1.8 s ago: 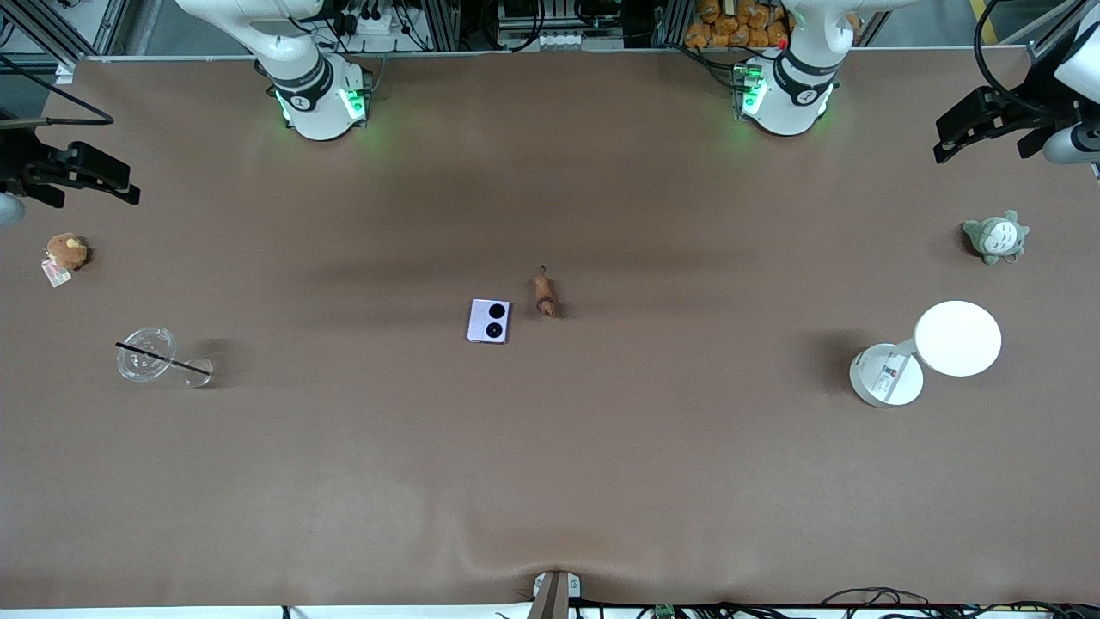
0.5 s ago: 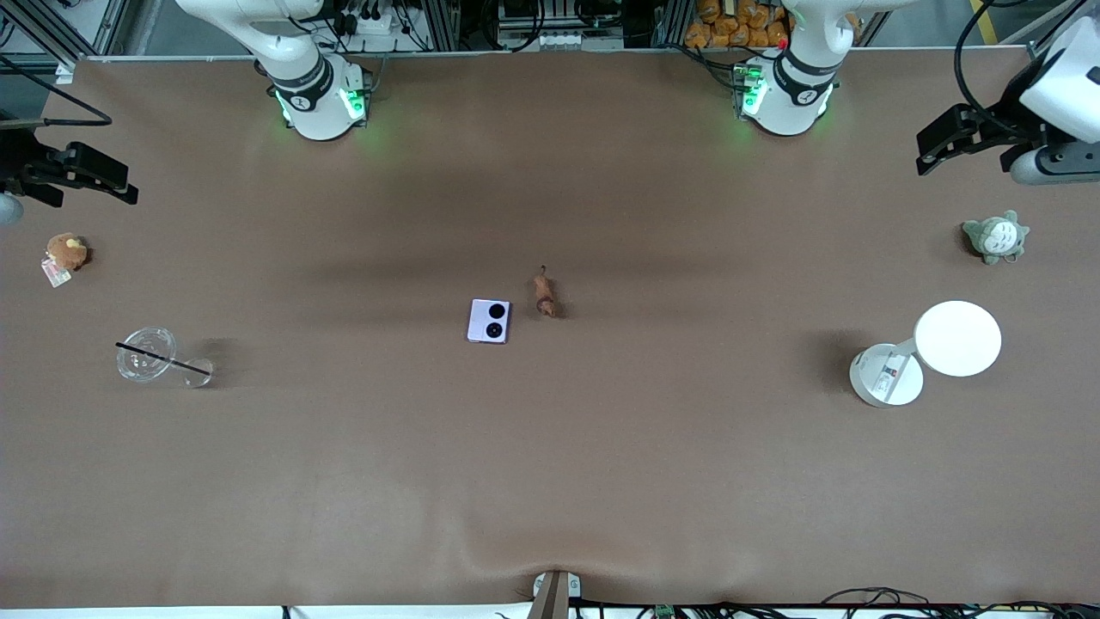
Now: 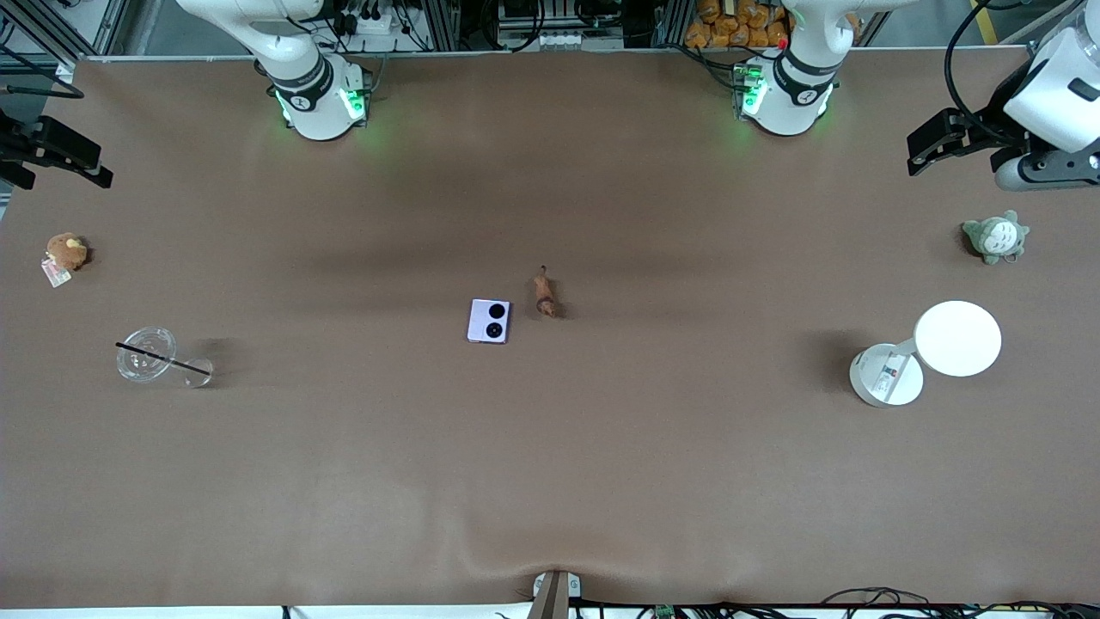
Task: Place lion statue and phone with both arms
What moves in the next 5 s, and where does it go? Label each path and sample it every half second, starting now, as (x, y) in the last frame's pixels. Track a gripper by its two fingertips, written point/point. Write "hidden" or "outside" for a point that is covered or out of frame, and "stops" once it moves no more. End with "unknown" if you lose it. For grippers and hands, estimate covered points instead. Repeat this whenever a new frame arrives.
brown lion statue: (545, 294) (545, 294) (545, 294) (545, 294) (545, 294) hidden hidden hidden hidden hidden (803, 371)
robot's left gripper: (913, 172)/(990, 167) (876, 185)/(950, 181) (777, 205)/(844, 195) (634, 244)/(690, 229) (547, 287)/(593, 269) (527, 311)/(566, 292) (535, 308)/(557, 297) (563, 331)/(580, 325) (669, 365)/(688, 360) (761, 381)/(780, 376) (794, 389)/(813, 385)
robot's right gripper: (38, 183)/(109, 182) (34, 184)/(105, 182) (36, 188)/(106, 186) (47, 193)/(116, 192) (92, 217)/(155, 215) (146, 211)/(208, 215) (206, 213)/(266, 220) (275, 238)/(334, 239) (382, 272)/(433, 266) (448, 312)/(495, 305) (463, 341)/(508, 335)

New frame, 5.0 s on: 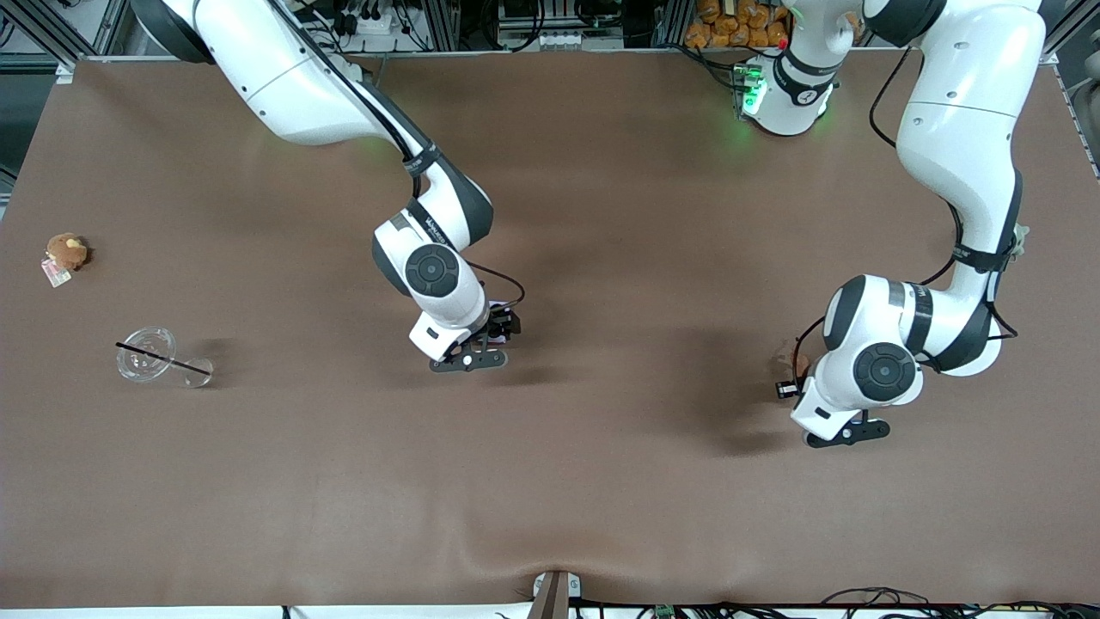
lavender flip phone: (488, 322) (488, 322) (488, 322) (488, 322) (488, 322) (473, 330) (410, 331) (345, 331) (286, 331) (268, 326) (257, 323)
robot's left gripper: (795, 390)/(814, 386) (793, 390)/(822, 385) (791, 371)/(844, 363) (815, 308)/(879, 298) (856, 260)/(928, 248) (921, 240)/(998, 236) (930, 194)/(1005, 191) stops
robot's right gripper: (462, 341)/(507, 336) (460, 334)/(504, 332) (463, 329)/(507, 330) (466, 327)/(509, 328) (471, 327)/(511, 328) (458, 333)/(495, 336) (357, 335)/(400, 341) (300, 328)/(342, 335) (266, 335)/(305, 339) (245, 330)/(284, 333) (238, 328)/(277, 329)

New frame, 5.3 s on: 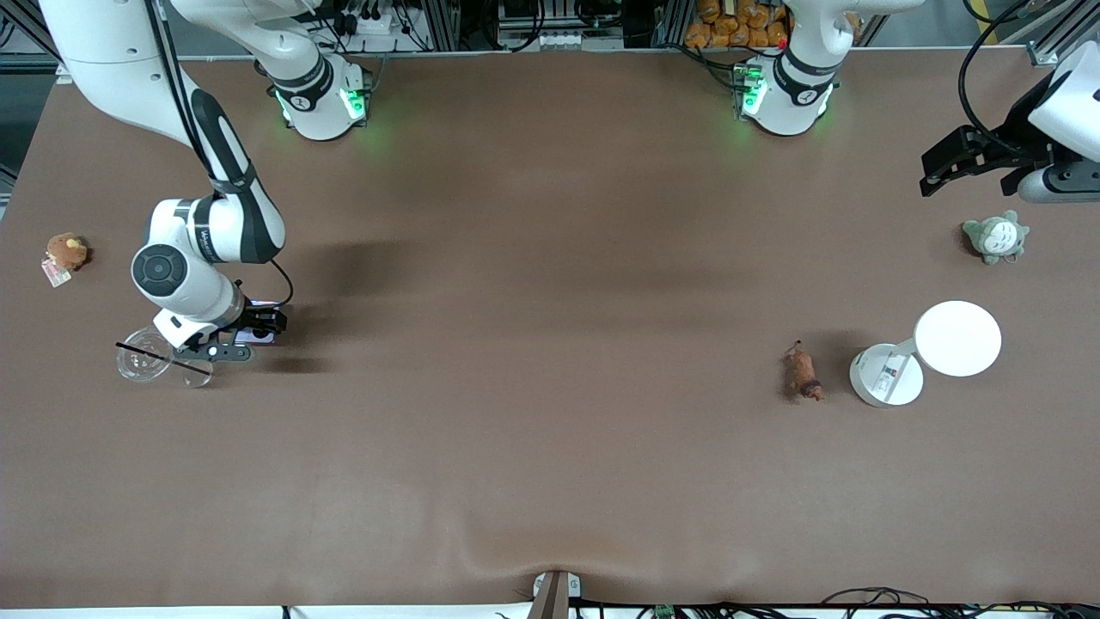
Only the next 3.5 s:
robot's right gripper: (238, 328)/(277, 329) (232, 327)/(277, 329) (233, 327)/(279, 328) (220, 325)/(269, 327) (166, 315)/(225, 314) (98, 273)/(161, 272) (28, 189)/(99, 188) (17, 175)/(89, 178)

